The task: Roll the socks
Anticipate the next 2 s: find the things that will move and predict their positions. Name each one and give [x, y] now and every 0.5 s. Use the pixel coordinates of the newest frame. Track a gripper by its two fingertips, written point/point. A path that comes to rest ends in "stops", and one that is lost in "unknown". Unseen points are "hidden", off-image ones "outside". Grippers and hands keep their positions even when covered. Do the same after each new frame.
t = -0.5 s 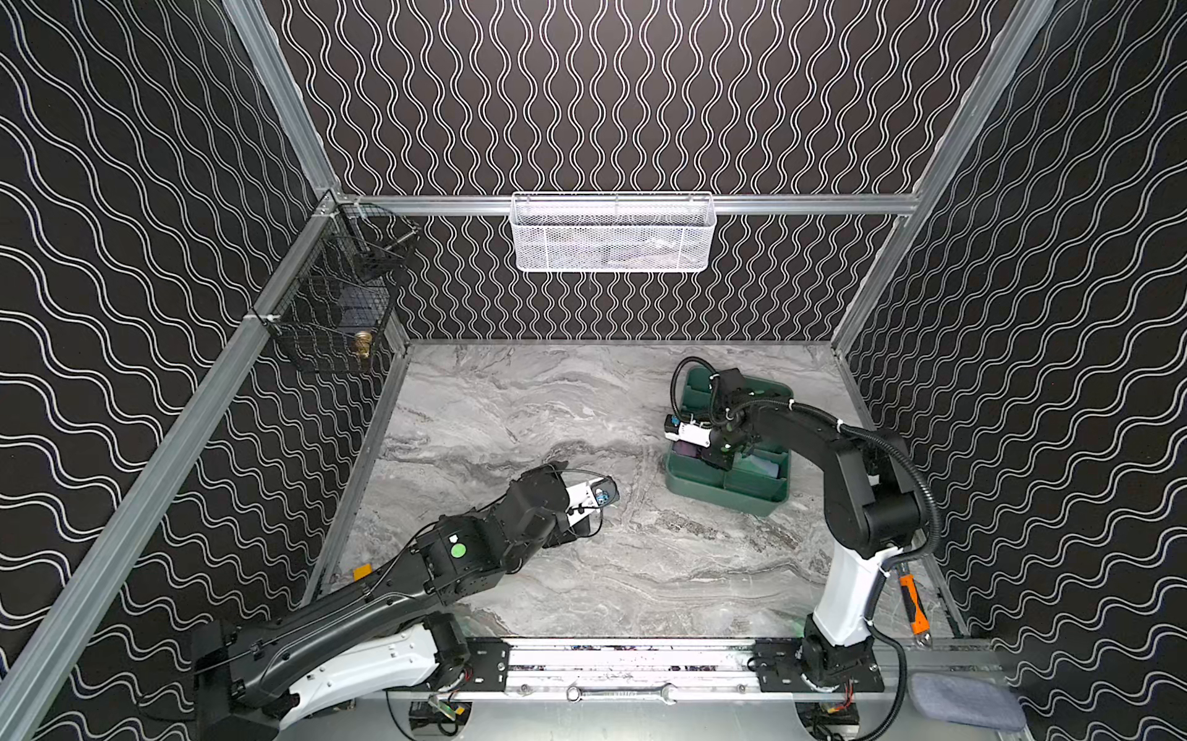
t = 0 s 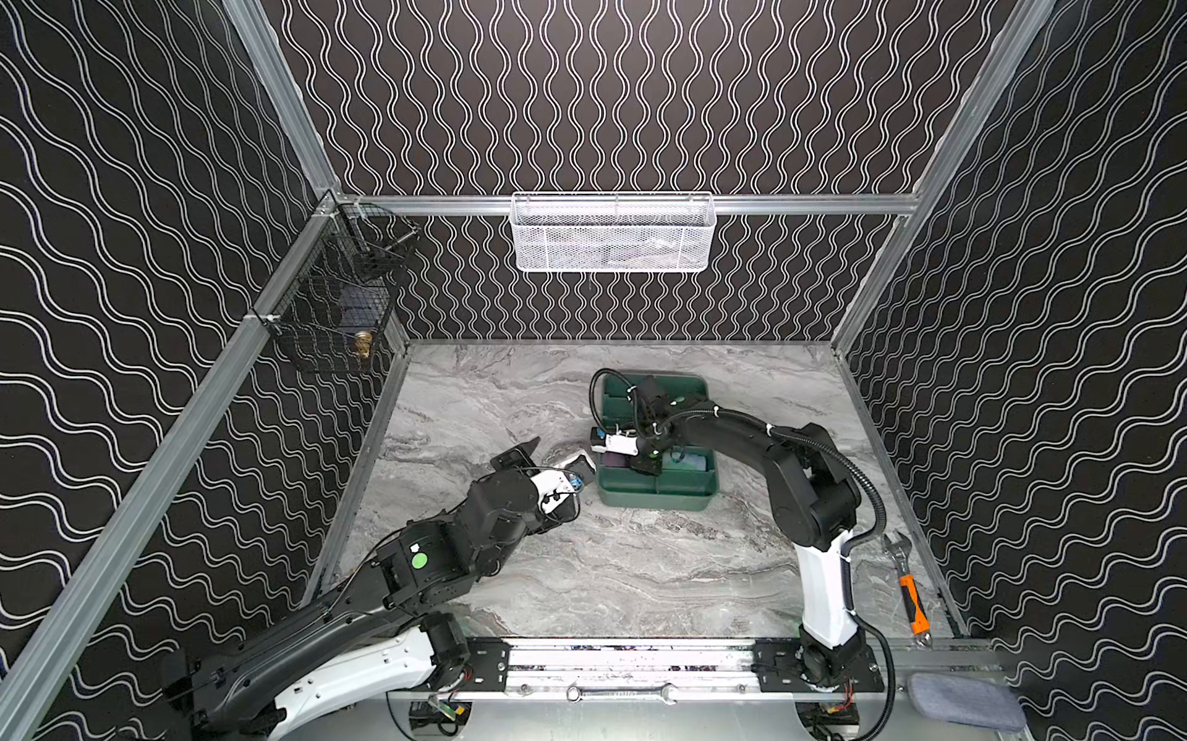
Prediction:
robot's left gripper: [538, 441]/[569, 480] [504, 413]/[547, 452] [424, 441]/[471, 438] [448, 445]/[489, 440] [460, 446]/[504, 447]
robot's right gripper: [626, 467]/[626, 462] [628, 455]/[630, 419] [770, 396]/[815, 391] [783, 429]/[828, 435] [766, 438]/[812, 440]

